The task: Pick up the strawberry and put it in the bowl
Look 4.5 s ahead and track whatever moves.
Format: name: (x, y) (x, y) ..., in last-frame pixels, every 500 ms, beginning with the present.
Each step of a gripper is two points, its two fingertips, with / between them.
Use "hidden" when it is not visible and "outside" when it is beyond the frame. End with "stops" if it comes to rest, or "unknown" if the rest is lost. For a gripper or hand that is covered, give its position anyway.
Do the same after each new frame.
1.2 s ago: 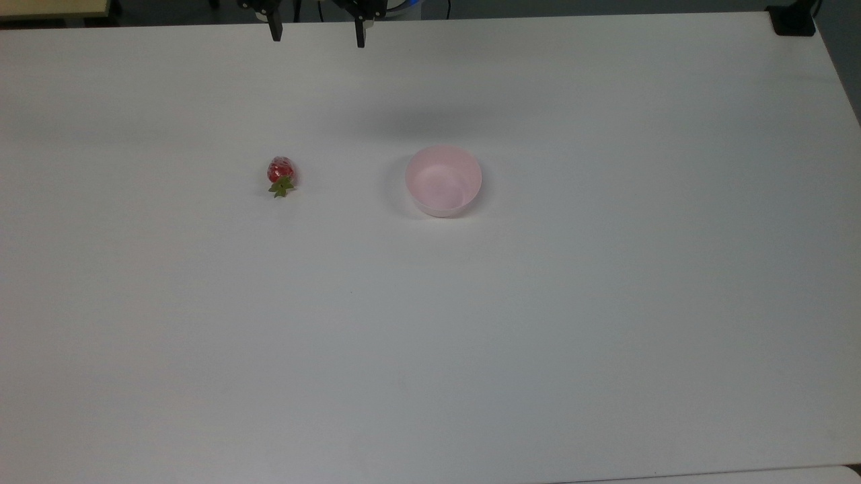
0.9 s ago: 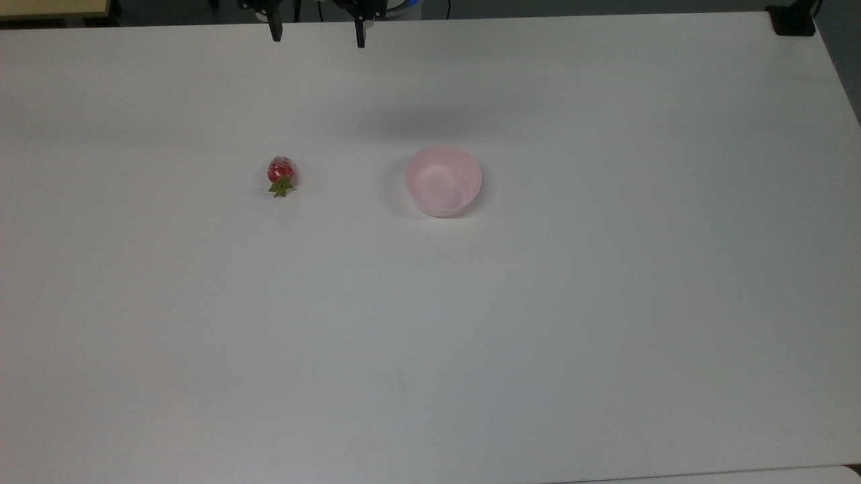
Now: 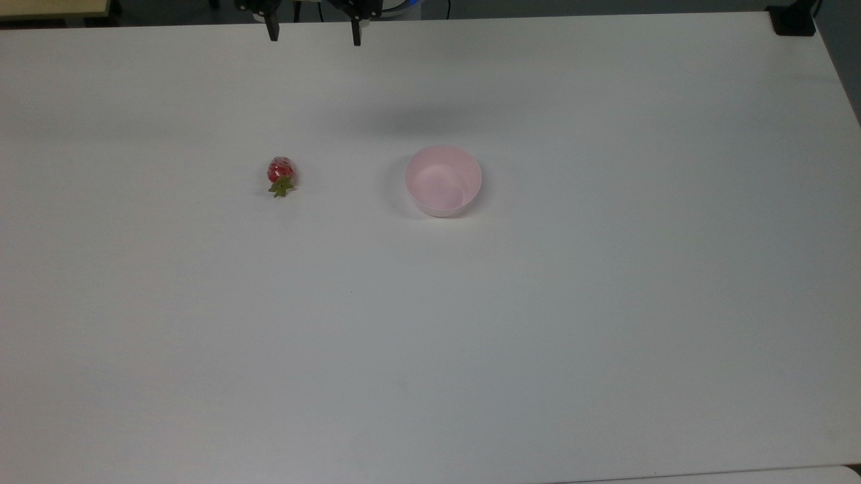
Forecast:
red strawberry with green leaves: (281, 176) (281, 176) (281, 176) (281, 176) (280, 176) (321, 170) (414, 167) (438, 188) stops
black two-finger gripper: (273, 40)/(357, 46) (253, 123)/(327, 129) (259, 152)/(322, 156) (250, 169)/(306, 175) (265, 182)/(299, 186) (308, 177)/(336, 180) (398, 173)/(429, 176) (406, 164)/(453, 172) (362, 77)/(436, 93) (277, 19)/(358, 30)

